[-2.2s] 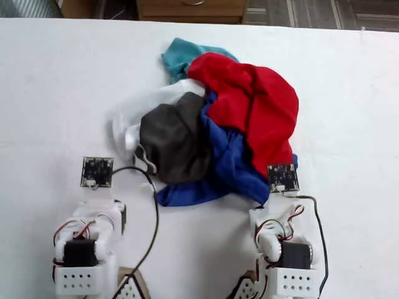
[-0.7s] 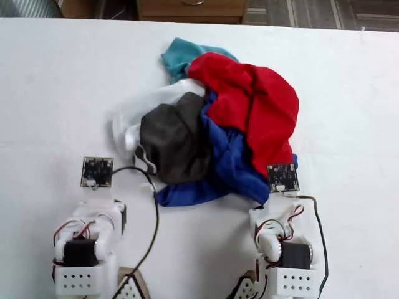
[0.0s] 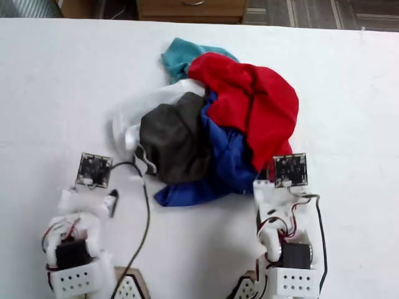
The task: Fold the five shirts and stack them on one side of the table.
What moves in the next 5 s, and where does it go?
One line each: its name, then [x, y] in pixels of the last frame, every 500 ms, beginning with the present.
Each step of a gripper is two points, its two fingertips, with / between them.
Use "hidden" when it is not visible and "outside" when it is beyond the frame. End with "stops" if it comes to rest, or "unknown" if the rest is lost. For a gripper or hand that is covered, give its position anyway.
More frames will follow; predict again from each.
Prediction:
red shirt: [254, 111] [254, 111] [254, 111] [254, 111] [246, 112] [205, 110] [131, 120] [57, 129] [55, 134] [53, 139] [16, 138]
dark blue shirt: [228, 159] [228, 159] [228, 159] [228, 159] [218, 158] [170, 147] [106, 162] [42, 178] [48, 181] [53, 185] hidden
dark gray shirt: [175, 141] [175, 141] [175, 141] [175, 141] [163, 141] [111, 130] hidden hidden hidden hidden hidden
white shirt: [155, 121] [155, 121] [155, 121] [155, 121] [148, 119] [117, 109] hidden hidden hidden hidden [52, 117]
teal shirt: [206, 79] [206, 79] [206, 79] [206, 79] [205, 80] [202, 85] [189, 90] [176, 95] [176, 96] stops
left gripper: [78, 186]/[104, 189] [27, 150]/[59, 146] [22, 90]/[84, 100] [172, 100]/[216, 116] [171, 113]/[196, 124] [103, 98]/[117, 101] outside outside outside [53, 149]/[102, 145] outside
right gripper: [288, 168]/[264, 169] [331, 136]/[309, 139] [398, 112]/[350, 116] [376, 130]/[334, 129] [381, 138]/[343, 143] [380, 137]/[342, 143] [358, 131]/[321, 137] [337, 126]/[300, 132] stops

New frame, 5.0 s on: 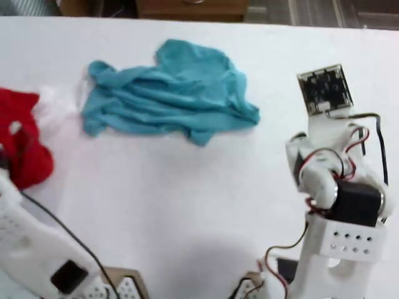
red shirt: [16, 138] [17, 148] [21, 157] [19, 164] stops
dark blue shirt: hidden hidden [3, 242] [8, 231] [10, 228] stops
teal shirt: [173, 97] [173, 97] [173, 97] [173, 97] [173, 97] [171, 97] [164, 100] [160, 100] [158, 98] [163, 101] [180, 124]
left gripper: outside [0, 154]/[32, 142] [7, 145]/[44, 134] [60, 129]/[98, 125] [81, 126]/[115, 125] [84, 109]/[97, 109] [76, 109]/[84, 110] [70, 117]/[79, 117] [70, 121]/[78, 122] [78, 114]/[88, 115] [82, 121]/[91, 122]
right gripper: [337, 127]/[300, 134] [311, 125]/[275, 136] [253, 103]/[220, 116] [243, 100]/[212, 109] [268, 108]/[243, 113] [260, 106]/[247, 109] [228, 110]/[206, 119] [209, 117]/[192, 125] [200, 117]/[191, 122] [221, 100]/[213, 103] [255, 126]/[246, 130]

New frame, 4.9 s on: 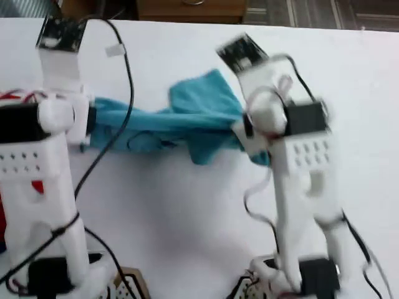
teal shirt: [180, 121] [181, 138] [183, 141] [183, 141] [183, 141] [182, 141] [181, 140] [181, 140] [180, 139] [181, 140] [183, 142]
left gripper: [78, 115]/[87, 116] [98, 144]/[106, 146] [102, 152]/[110, 153] stops
right gripper: [254, 121]/[245, 126] [257, 142]/[248, 146] [285, 134]/[263, 141] [283, 145]/[259, 154] [263, 158]/[239, 167] [259, 160]/[237, 167] [255, 161]/[235, 167] [251, 156]/[233, 161] [247, 153]/[234, 156] [247, 161]/[238, 163] [256, 160]/[247, 162]

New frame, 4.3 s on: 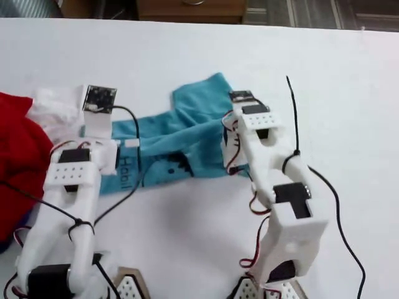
teal shirt: [180, 140] [182, 141] [184, 142] [186, 143] [186, 143] [185, 142] [190, 134] [190, 134] [186, 142] [184, 145] [184, 145]
left gripper: [102, 152]/[110, 153] [102, 152]/[111, 154] [103, 153]/[111, 154] [103, 153]/[111, 154] [103, 153]/[111, 154] [101, 144]/[109, 146] [95, 130]/[103, 132] [93, 133]/[107, 139] [97, 148]/[119, 159] [97, 157]/[124, 173] [97, 157]/[124, 173]
right gripper: [244, 161]/[234, 163] [253, 160]/[244, 162] [261, 160]/[253, 162] [267, 160]/[259, 162] [272, 148]/[264, 150] [285, 130]/[276, 131] [298, 107]/[290, 107] [308, 106]/[294, 106] [314, 126]/[292, 125] [274, 130]/[246, 134] [249, 135]/[223, 141]

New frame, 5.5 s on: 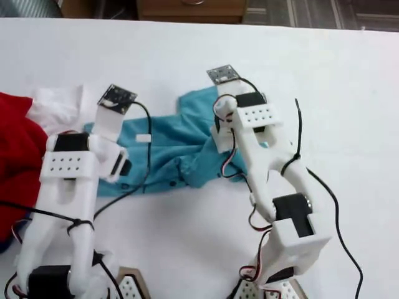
teal shirt: [184, 145] [188, 145] [191, 145] stops
left gripper: [97, 157]/[124, 173] [97, 154]/[123, 169] [100, 162]/[122, 181] [104, 169]/[123, 190] [109, 168]/[121, 181] [111, 142]/[119, 149] [110, 130]/[131, 144] [114, 151]/[142, 172] [117, 152]/[141, 170] [119, 148]/[139, 164] [122, 154]/[139, 167]
right gripper: [231, 138]/[222, 141] [290, 126]/[281, 127] [300, 128]/[292, 129] [304, 129]/[296, 130] [303, 132]/[295, 132] stops

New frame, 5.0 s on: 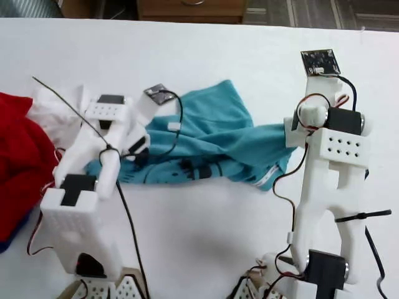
left gripper: [122, 154]/[139, 167] [125, 139]/[132, 145] [115, 144]/[129, 156] [105, 149]/[125, 168] [101, 145]/[120, 161] [100, 137]/[118, 151] [120, 139]/[134, 151] [128, 140]/[140, 150] [125, 139]/[136, 148] [123, 138]/[132, 146] [124, 142]/[132, 149]

